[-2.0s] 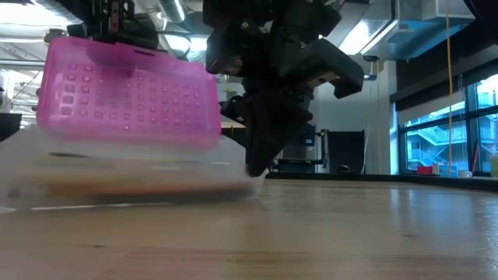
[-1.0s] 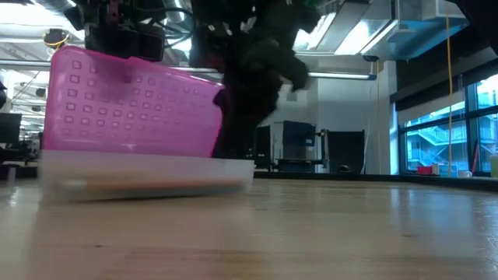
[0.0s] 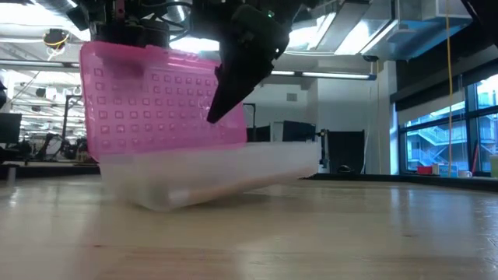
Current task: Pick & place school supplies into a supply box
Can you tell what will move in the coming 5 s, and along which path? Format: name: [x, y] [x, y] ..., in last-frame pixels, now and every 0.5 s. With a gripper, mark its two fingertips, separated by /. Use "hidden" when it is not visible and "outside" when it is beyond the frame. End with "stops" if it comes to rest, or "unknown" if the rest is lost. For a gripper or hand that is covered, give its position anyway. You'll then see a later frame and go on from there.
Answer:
translucent supply box with pink lid: [184, 131] [205, 150] [224, 183] [224, 184] [224, 184] [225, 184] [227, 183] [231, 179] [236, 175] [228, 173] [218, 172]
robot's left gripper: [141, 76]/[141, 75] [145, 84]/[145, 83] [165, 72]/[165, 71] [146, 111]/[146, 111] [130, 116]/[131, 116] [152, 104]/[152, 104] [152, 107]/[152, 106] [147, 113]/[147, 113] [136, 128]/[136, 128] [155, 130]/[155, 130] [156, 131]/[156, 130]
robot's right gripper: [210, 116]/[209, 121] [213, 122]/[212, 127] [189, 110]/[194, 113] [231, 131]/[238, 136] [228, 135]/[233, 137] [229, 161]/[233, 161] [232, 174]/[234, 174] [225, 165]/[225, 166] [258, 173]/[258, 173] [261, 175]/[262, 175] [260, 178]/[265, 179]

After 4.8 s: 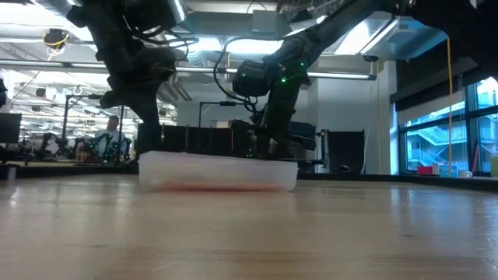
translucent supply box with pink lid: [218, 172] [218, 173] [218, 173] [218, 174] [218, 174] [218, 174] [218, 174] [219, 173] [222, 173] [222, 168] [220, 158]
robot's left gripper: [156, 131]/[156, 130] [157, 131]/[157, 130] [151, 121]/[152, 121] [176, 123]/[176, 123] [185, 132]/[185, 132] [191, 159]/[191, 159] [192, 173]/[192, 173] [196, 168]/[196, 168] [196, 165]/[196, 165] [202, 149]/[202, 149] [205, 130]/[205, 130]
robot's right gripper: [260, 175]/[262, 175] [253, 169]/[266, 172] [238, 111]/[247, 115] [244, 122]/[245, 122] [276, 177]/[276, 176] [271, 181]/[271, 181] [255, 172]/[255, 172] [245, 184]/[246, 184] stops

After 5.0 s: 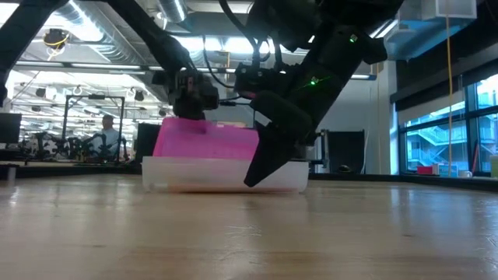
translucent supply box with pink lid: [220, 158] [220, 142] [219, 150] [218, 154] [217, 162] stops
robot's left gripper: [205, 130]/[205, 130] [207, 105]/[207, 105] [201, 103]/[201, 103] [194, 118]/[194, 118] [190, 125]/[190, 124] [193, 83]/[193, 83] [146, 139]/[147, 139] [141, 159]/[141, 159] [153, 164]/[153, 164] [192, 84]/[192, 84] [190, 128]/[190, 128]
robot's right gripper: [243, 182]/[243, 182] [235, 192]/[235, 192] [233, 189]/[233, 189] [251, 188]/[252, 188] [277, 129]/[277, 129] [306, 87]/[306, 87] [287, 142]/[287, 142] [283, 178]/[283, 178] [296, 183]/[296, 183] [254, 87]/[254, 87] [238, 137]/[238, 137]

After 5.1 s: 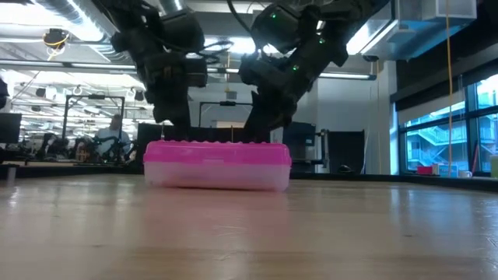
robot's left gripper: [189, 135]/[189, 135] [185, 143]/[185, 143] [181, 152]/[181, 152] [196, 91]/[196, 91] [155, 31]/[155, 31] [137, 34]/[137, 34] [130, 44]/[130, 44] [137, 70]/[137, 70] [138, 88]/[138, 88] stops
robot's right gripper: [239, 141]/[239, 141] [246, 147]/[246, 147] [248, 149]/[248, 149] [240, 87]/[240, 87] [321, 56]/[321, 57] [361, 51]/[360, 53] [378, 54]/[377, 56] [384, 45]/[382, 47] [388, 49]/[387, 51] stops

